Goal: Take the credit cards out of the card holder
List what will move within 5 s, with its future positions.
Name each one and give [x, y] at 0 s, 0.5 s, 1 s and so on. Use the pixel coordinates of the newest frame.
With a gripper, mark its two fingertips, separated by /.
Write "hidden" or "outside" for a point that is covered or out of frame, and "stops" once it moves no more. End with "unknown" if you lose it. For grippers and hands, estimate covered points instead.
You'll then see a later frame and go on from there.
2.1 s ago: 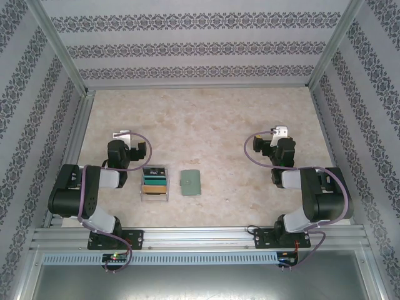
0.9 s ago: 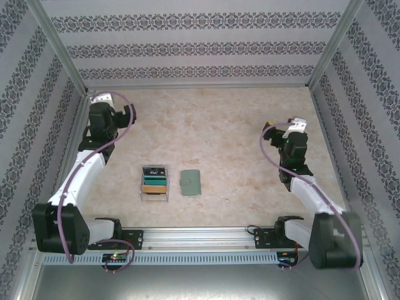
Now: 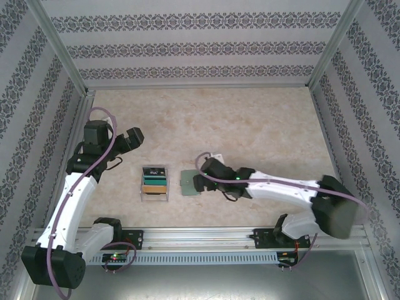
green card holder: [191, 182] hidden [196, 179] [196, 179] [195, 177] [191, 171] [191, 172] [206, 177] [211, 179] stops
robot's left gripper: [120, 143]/[139, 134] [121, 147]/[141, 139] [129, 148]/[147, 141] [160, 155]/[177, 153] [166, 150]/[183, 148] [176, 155]/[188, 154] [184, 168]/[196, 167] [197, 176]/[210, 175] [199, 168]/[214, 165] [172, 158]/[193, 152] [165, 158]/[186, 151]
robot's right gripper: [197, 179]/[219, 174] [180, 189]/[201, 182] [215, 186]/[237, 181] [209, 186]/[220, 183] [204, 192]/[206, 192] [204, 167]/[205, 167] [211, 163]/[217, 163] [225, 170]/[235, 171] [228, 178]/[237, 179] [211, 177]/[221, 177] [210, 177]/[221, 177]

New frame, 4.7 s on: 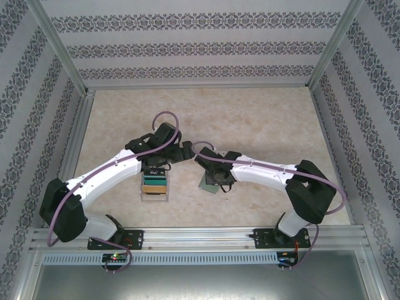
green card holder: [212, 179] [211, 179] [211, 179] [208, 175] [208, 174] [213, 175] [217, 175] [214, 176] [207, 176] [201, 176] [198, 175]
robot's left gripper: [169, 158]/[190, 152] [164, 160]/[186, 153] [165, 160]/[186, 153] [171, 166]/[190, 159] [177, 167]/[195, 161] [179, 168]/[197, 161] [181, 168]/[199, 161] [182, 168]/[200, 161] [183, 166]/[201, 159] [186, 166]/[203, 160] [187, 166]/[203, 160]
robot's right gripper: [210, 177]/[220, 177] [209, 177]/[220, 177] [213, 176]/[214, 176] [214, 173]/[214, 173] [220, 163]/[220, 163] [228, 162]/[232, 163] [228, 173]/[242, 175] [236, 171]/[237, 171] [220, 163]/[220, 163] [213, 166]/[214, 166] [209, 161]/[209, 161]

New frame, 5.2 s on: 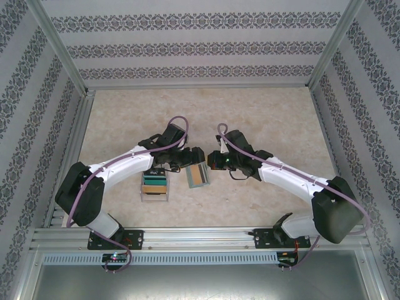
green card holder: [198, 175] [203, 175] [207, 176] stops
orange credit card: [198, 174] [198, 175] [199, 176] [199, 176] [199, 176] [200, 176] [202, 176] [203, 176] [203, 176] [212, 171] [219, 161]
robot's left gripper: [187, 166]/[203, 160] [190, 165]/[200, 162] [193, 168]/[200, 165] [194, 171]/[194, 171] [194, 174]/[194, 174] [195, 174]/[195, 174] [194, 174]/[194, 174] [194, 174]/[194, 174] [194, 174]/[194, 174] [194, 174]/[194, 174] [195, 160]/[205, 158]
robot's right gripper: [207, 159]/[207, 159] [223, 164]/[225, 165] [224, 164]/[238, 165] [213, 167]/[217, 167] [206, 172]/[210, 173] [204, 174]/[207, 175] [207, 175]/[208, 175] [209, 174]/[212, 175] [208, 174]/[208, 174] [220, 170]/[220, 170] [226, 162]/[226, 162]

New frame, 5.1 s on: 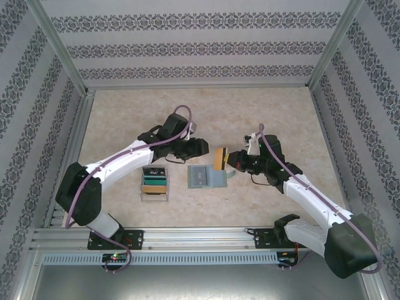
orange credit card: [221, 159] [215, 149] [215, 147] [198, 152] [179, 159] [168, 167] hidden hidden hidden hidden hidden
robot's left gripper: [199, 154]/[208, 151] [206, 150]/[210, 147] [211, 146]/[212, 145] [207, 148]/[207, 148] [174, 159]/[174, 159] [159, 177]/[159, 177] [149, 191]/[149, 192] [154, 189]/[154, 189] [154, 192]/[154, 192] [156, 190]/[156, 192] [155, 185]/[156, 192]
robot's right gripper: [225, 158]/[225, 158] [221, 147]/[221, 147] [220, 146]/[220, 146] [217, 147]/[226, 153] [219, 147]/[231, 152] [220, 148]/[232, 152] [219, 148]/[232, 153] [218, 149]/[231, 153] [217, 149]/[231, 153] [216, 150]/[230, 154] [216, 152]/[229, 156]

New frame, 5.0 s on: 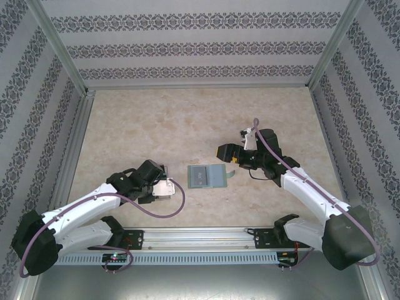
robot's left gripper: [155, 186]/[156, 192] [153, 180]/[155, 189] [159, 156]/[171, 177] [184, 162]/[197, 166] [190, 173]/[200, 172] [191, 177]/[201, 176] [192, 176]/[201, 174] [193, 177]/[202, 176] [196, 177]/[208, 175] [197, 175]/[216, 172] [194, 171]/[212, 168]
robot's right gripper: [216, 152]/[229, 156] [214, 153]/[228, 157] [213, 157]/[227, 160] [219, 172]/[224, 173] [222, 179]/[226, 179] [222, 178]/[225, 178] [222, 179]/[225, 178] [222, 178]/[225, 178] [222, 179]/[225, 179] [218, 178]/[225, 178] [225, 172]/[233, 173]

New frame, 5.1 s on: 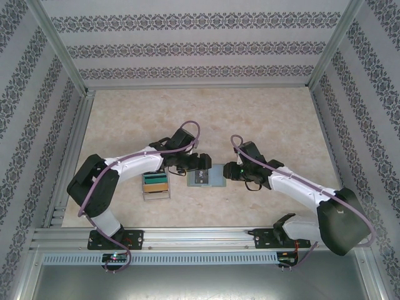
black credit card: [201, 174] [201, 174] [201, 174] [203, 174] [207, 173] [215, 166] [215, 160] [213, 156] [203, 155] [189, 153] [179, 152]
robot's left gripper: [194, 169]/[210, 166] [197, 174]/[197, 174] [196, 174]/[197, 174] [196, 175]/[196, 174] [195, 174]/[195, 174] [192, 172]/[202, 169] [204, 158]/[210, 153] [209, 156]/[213, 151] [210, 153]/[210, 153] [203, 149]/[203, 148] [169, 154]/[169, 154]
robot's right gripper: [225, 170]/[231, 171] [214, 172]/[216, 173] [207, 173]/[209, 174] [205, 173]/[206, 174] [213, 172]/[214, 172] [222, 165]/[223, 165] [221, 157]/[221, 158] [220, 154]/[220, 154] [221, 154]/[221, 154] [217, 154]/[229, 161] [213, 154]/[228, 157]

